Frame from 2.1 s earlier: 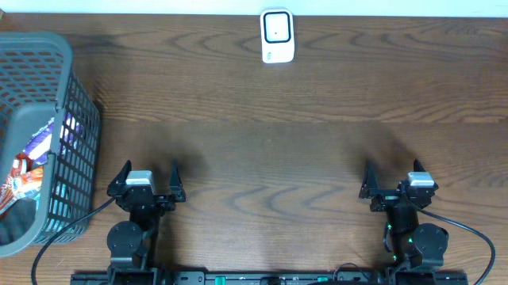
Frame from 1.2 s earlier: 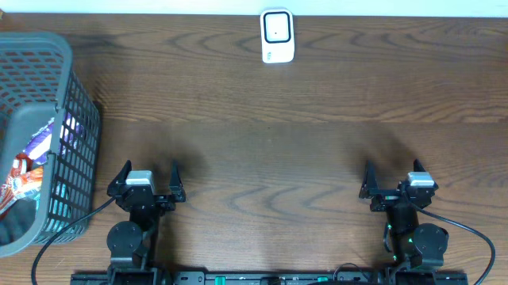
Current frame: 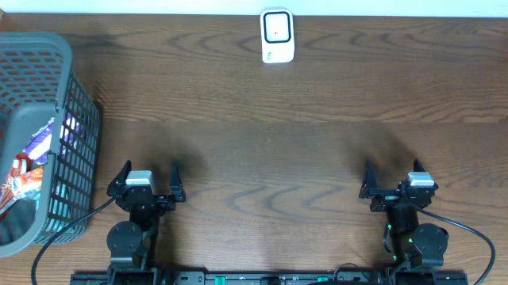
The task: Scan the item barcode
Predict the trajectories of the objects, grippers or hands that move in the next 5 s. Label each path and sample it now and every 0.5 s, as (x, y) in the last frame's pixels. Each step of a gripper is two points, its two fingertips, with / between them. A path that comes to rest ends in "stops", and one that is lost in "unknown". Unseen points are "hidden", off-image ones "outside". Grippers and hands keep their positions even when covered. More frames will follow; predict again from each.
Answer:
left gripper: (129, 161)/(175, 161) (129, 161)/(175, 161) (129, 161)/(175, 161) (129, 161)/(175, 161) (129, 161)/(175, 161) (161, 155)/(194, 164) (142, 141)/(179, 157) outside outside outside outside

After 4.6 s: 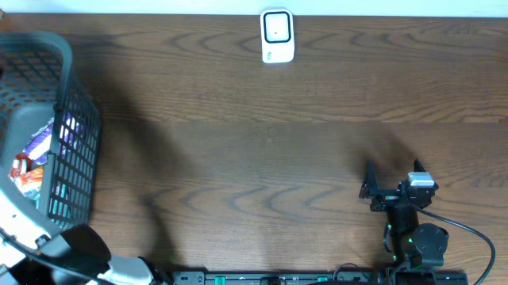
purple and pink packet: (51, 140) (51, 140) (51, 140) (51, 140) (47, 135) (18, 103) (118, 69) (214, 78) (246, 111) (271, 138) (271, 138)
left gripper: outside outside outside (47, 124)/(43, 149) (44, 124)/(41, 139) outside (176, 59)/(184, 79) (200, 73)/(207, 92) (239, 96)/(244, 112) (252, 99)/(259, 116) (149, 39)/(167, 69)

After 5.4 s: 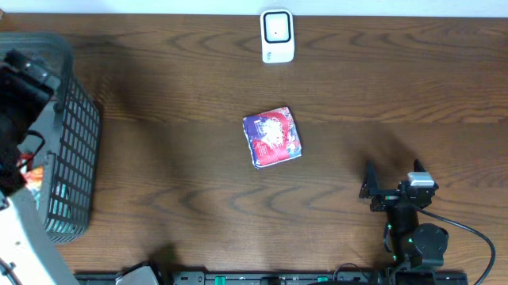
small orange packet: (29, 182) (29, 182) (29, 182) (29, 182) (29, 182) (29, 182) hidden hidden (108, 69) hidden hidden
left gripper: (16, 54)/(51, 85) (13, 83)/(27, 97) (15, 118)/(26, 130) (24, 155)/(33, 168) (26, 166)/(34, 178) (27, 171)/(33, 180) (24, 160)/(30, 169) (25, 100)/(33, 108) (138, 75)/(150, 84) (271, 91)/(276, 104) (315, 120)/(320, 132)

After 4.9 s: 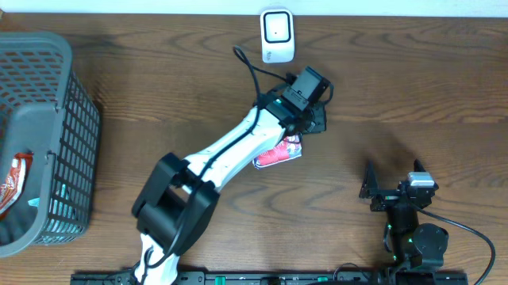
small orange packet: hidden (324, 136) (337, 139) stops
teal packet: (48, 198) (48, 198) (48, 198) (48, 198) (48, 198) (48, 198) (48, 198) (48, 198) hidden (3, 129) (91, 70)
left gripper: (314, 120)/(319, 131) (316, 121)/(321, 136) (284, 57)/(294, 81) (115, 52)/(128, 73) (6, 109)/(20, 118) (9, 133)/(23, 141) (20, 154)/(38, 165) (30, 176)/(42, 187) (33, 185)/(40, 192) outside (97, 40)/(103, 54)

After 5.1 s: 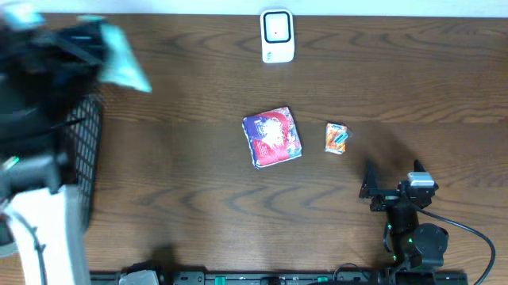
teal packet: (113, 55) (242, 104) (304, 133) (315, 139) stops
left gripper: (97, 40)/(103, 54) (244, 80)/(247, 89) (305, 112)/(310, 118) (307, 102)/(315, 108) (264, 46)/(274, 61) (169, 36)/(181, 56) (92, 58)/(109, 77) (16, 79)/(37, 98) (2, 121)/(11, 132) (11, 135)/(29, 149) (16, 150)/(34, 157)

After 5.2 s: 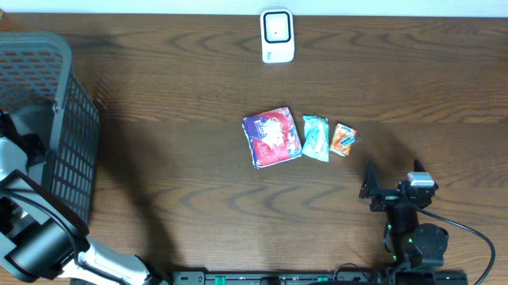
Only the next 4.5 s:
red snack bar: hidden (19, 187) hidden (71, 67) (197, 103) (298, 133) (305, 148) (308, 154) stops
left gripper: (17, 157)/(37, 160) (23, 157)/(33, 159) (13, 120)/(21, 125) (60, 40)/(70, 51) (192, 72)/(199, 81) (300, 101)/(306, 108) (287, 82)/(294, 92) (239, 91)/(249, 110) (179, 100)/(195, 121) (162, 102)/(179, 122)
right gripper: (369, 161)/(417, 160) (369, 161)/(417, 160) (369, 161)/(417, 160) (369, 161)/(417, 160) (369, 161)/(417, 160) (369, 161)/(417, 160) (369, 161)/(417, 160) (369, 161)/(417, 160) (359, 162)/(404, 152) (361, 181)/(400, 150)

